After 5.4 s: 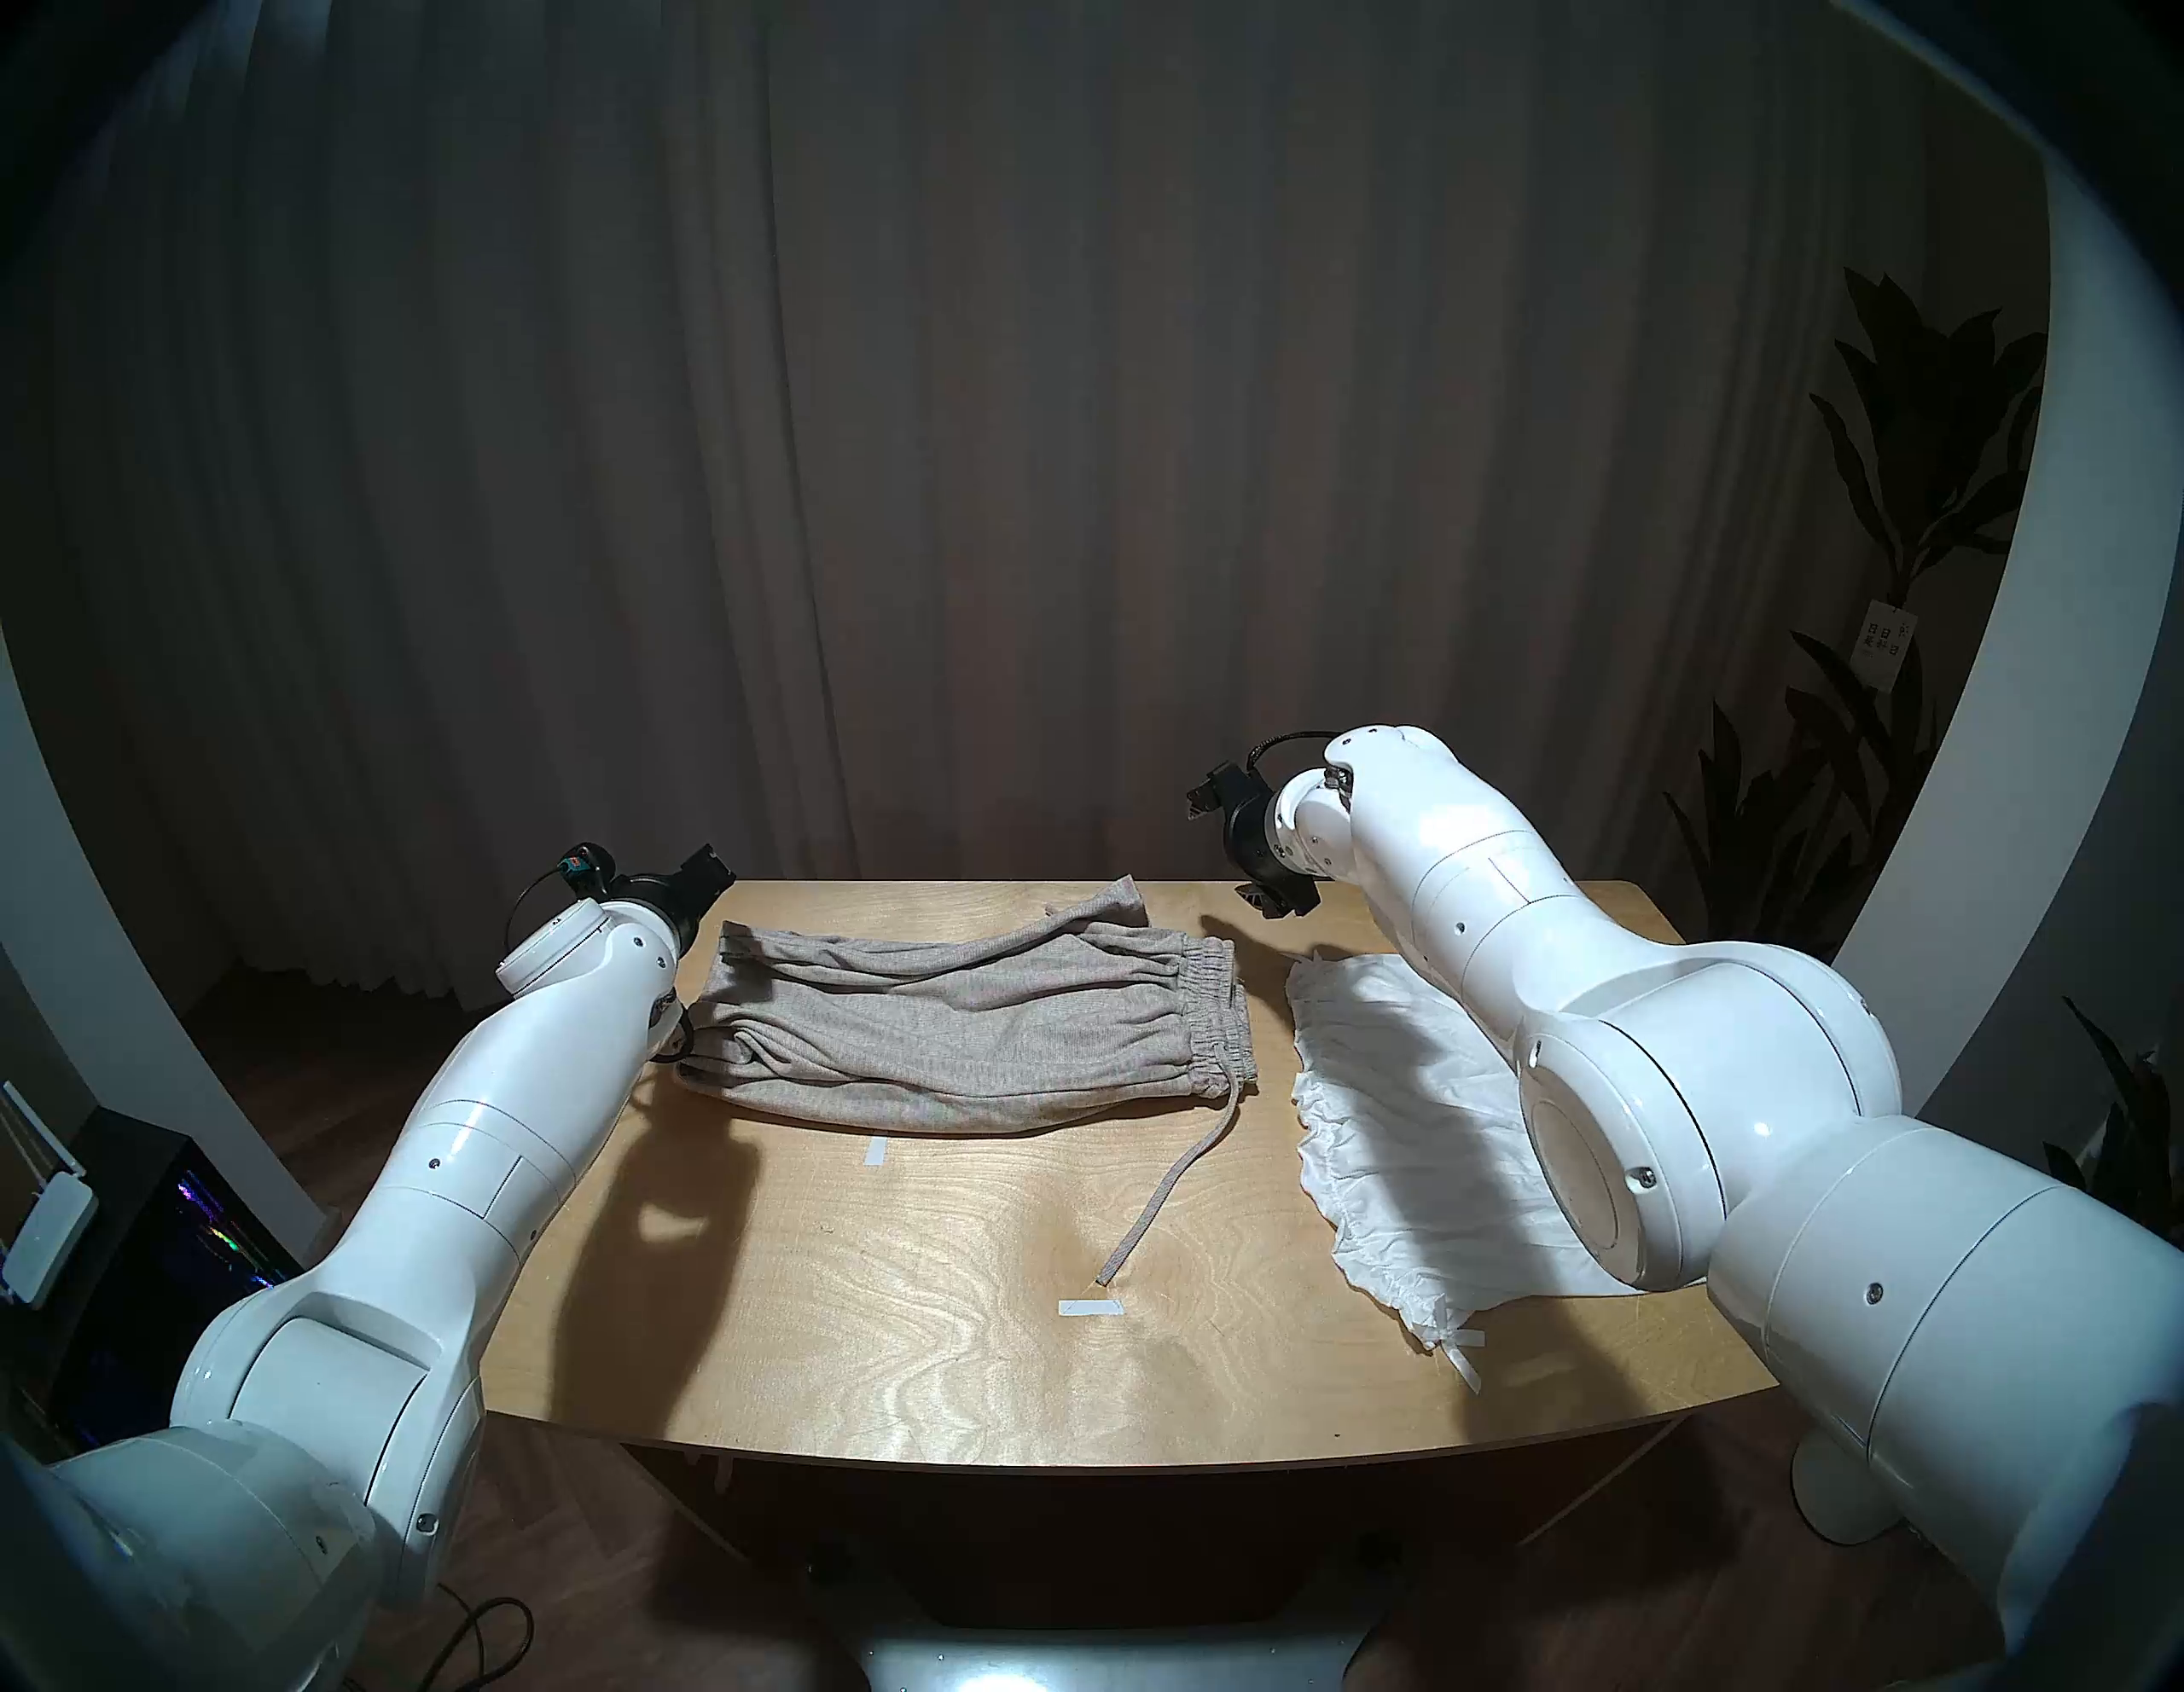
robot's left gripper: [642, 911]/[707, 863] [635, 918]/[704, 875] [615, 910]/[688, 870] [596, 908]/[670, 868] [585, 908]/[660, 868] [599, 921]/[673, 880] [623, 929]/[694, 887] [643, 939]/[713, 896] [651, 954]/[717, 908] [650, 976]/[713, 926] [644, 998]/[702, 942]
robot's right gripper: [1231, 879]/[1192, 811] [1251, 906]/[1198, 850] [1277, 889]/[1213, 845] [1280, 880]/[1209, 852] [1287, 861]/[1212, 846] [1292, 856]/[1216, 853] [1295, 854]/[1218, 863] [1291, 849]/[1216, 869] [1281, 833]/[1209, 863] [1276, 803]/[1207, 841] [1277, 767]/[1211, 816]

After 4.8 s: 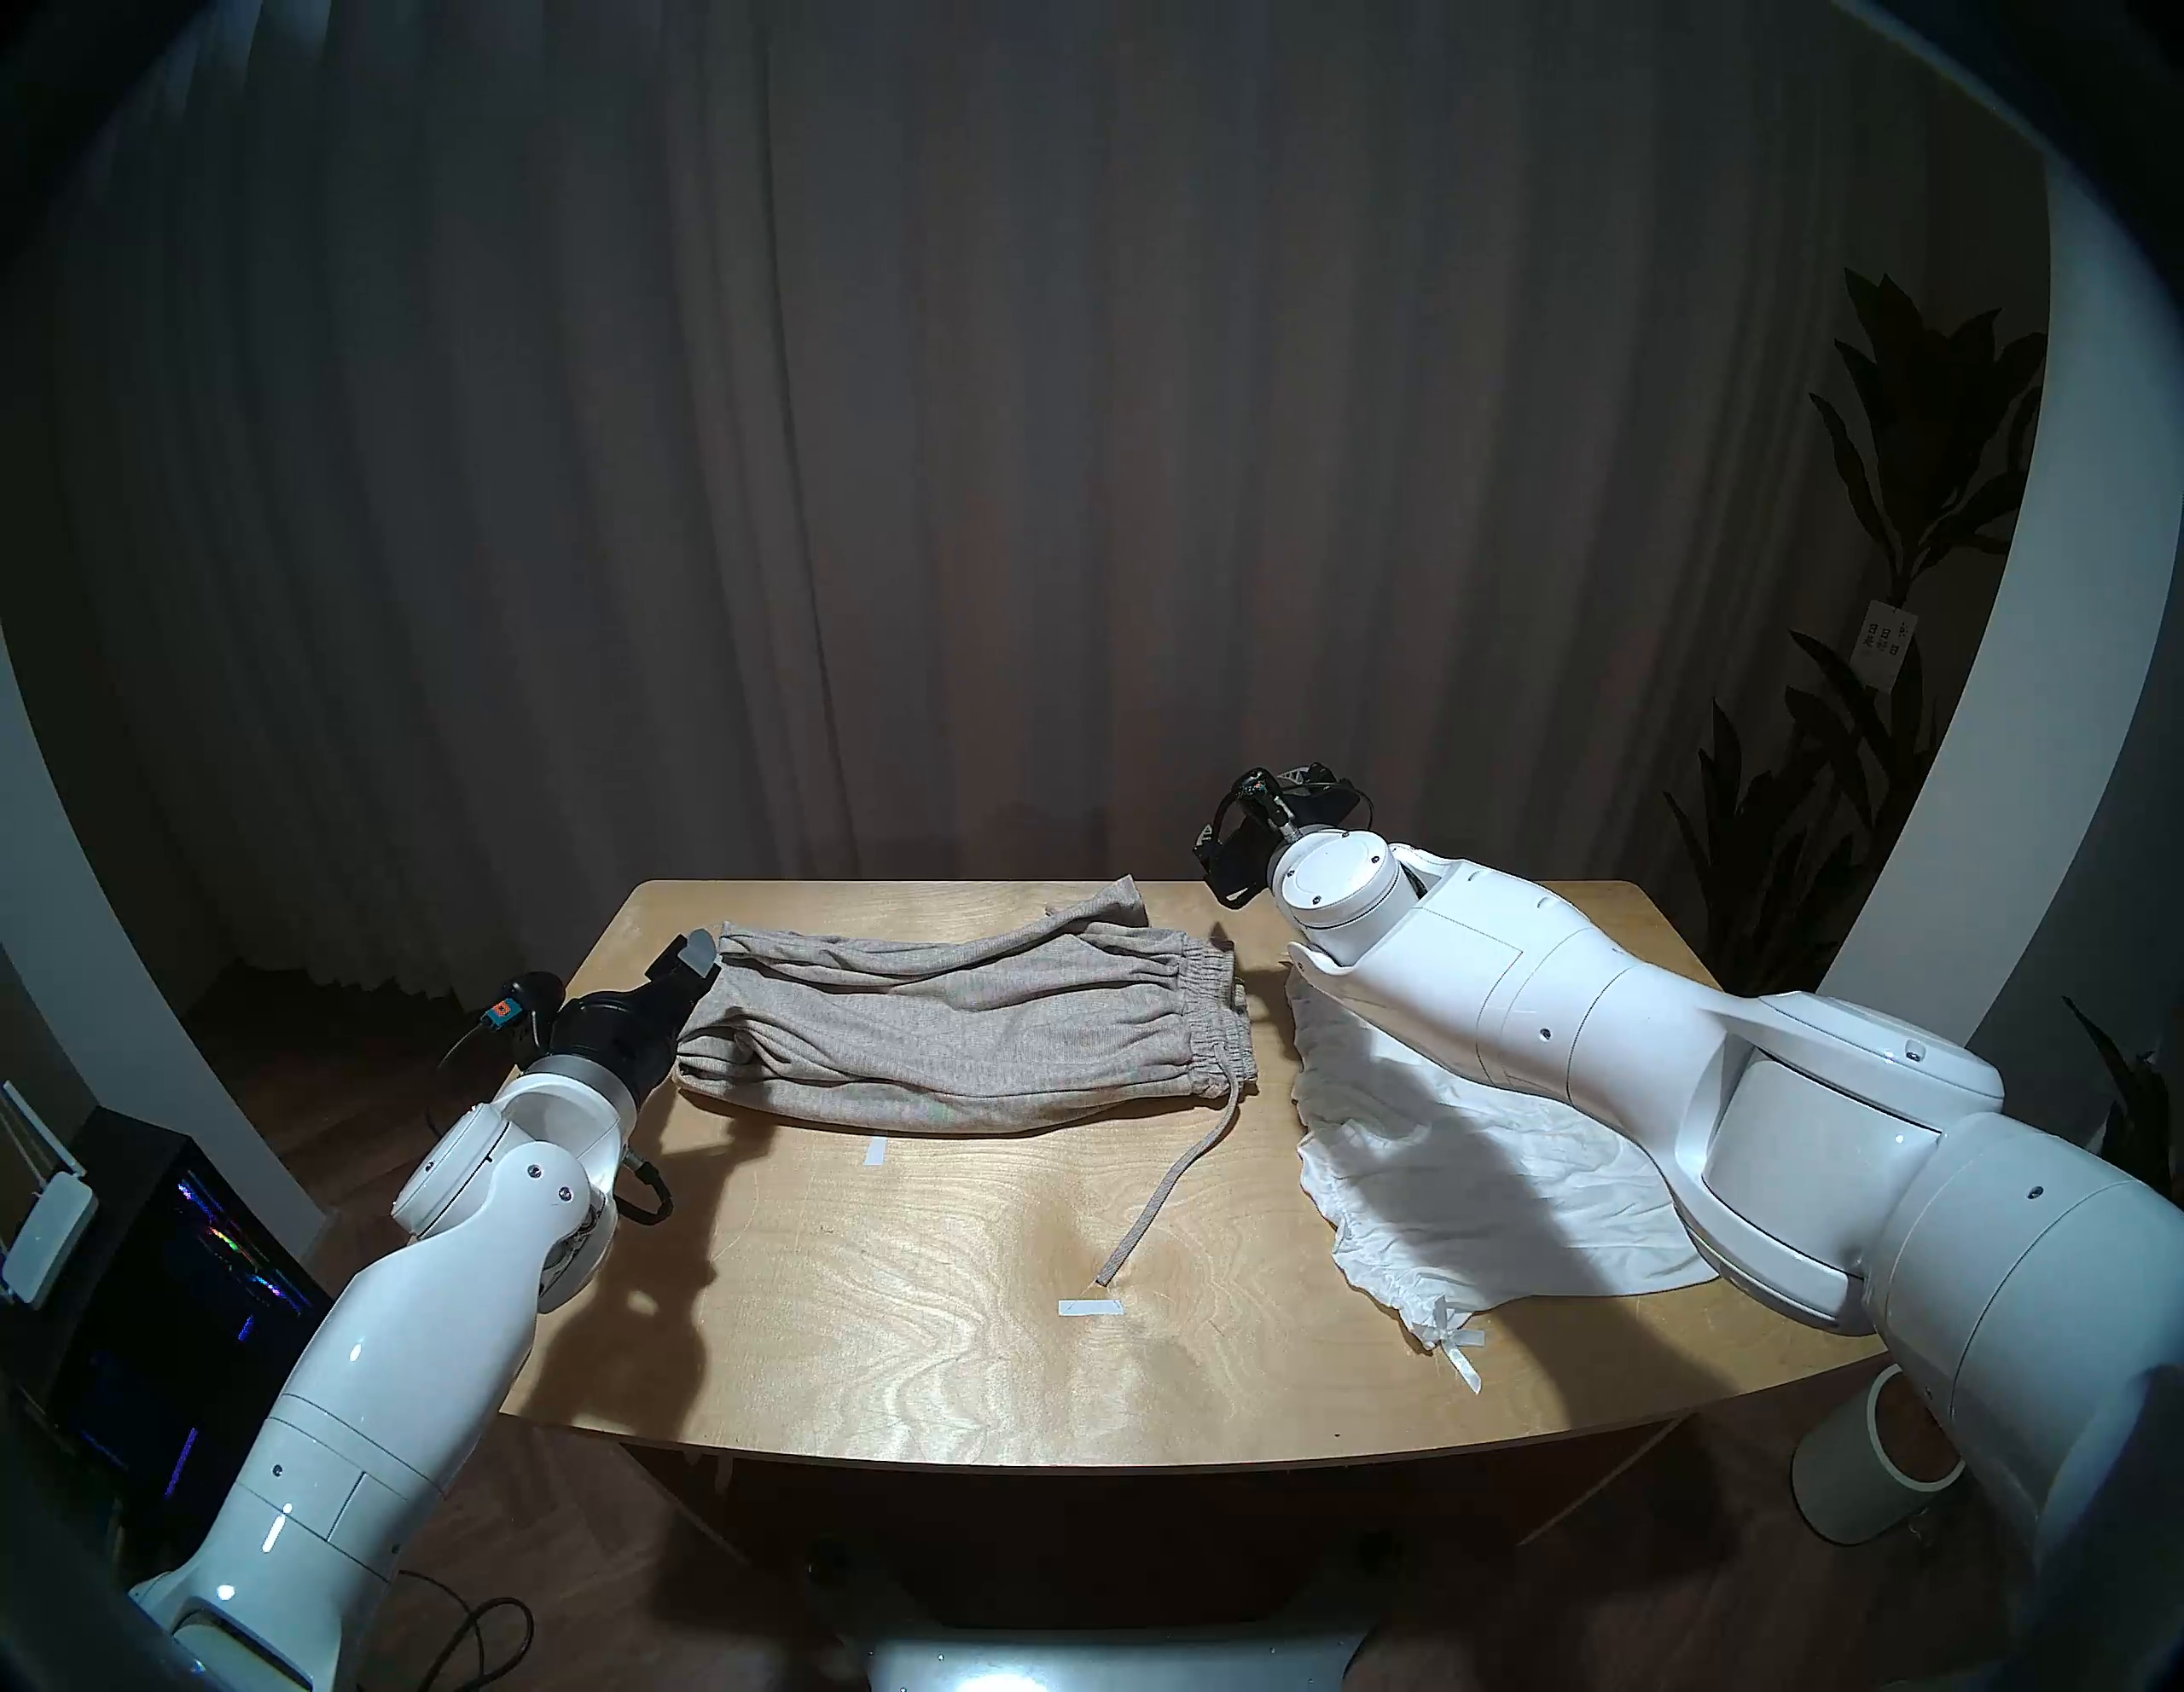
robot's left gripper: [646, 989]/[706, 935] [644, 1024]/[697, 962] [626, 1067]/[661, 992] [613, 1101]/[626, 1011] [657, 1139]/[672, 1044] [672, 1146]/[691, 1054] [694, 1139]/[716, 1051] [687, 1130]/[707, 1043] [704, 1114]/[724, 1030] [710, 1091]/[728, 1009] [709, 1070]/[717, 992]
robot's right gripper: [1275, 781]/[1208, 825] [1278, 742]/[1213, 794] [1325, 698]/[1252, 746] [1377, 732]/[1292, 761] [1424, 768]/[1342, 775] [1371, 774]/[1293, 785] [1380, 771]/[1302, 782] [1393, 765]/[1314, 776] [1405, 762]/[1325, 774] [1409, 764]/[1328, 778] [1390, 765]/[1310, 780]

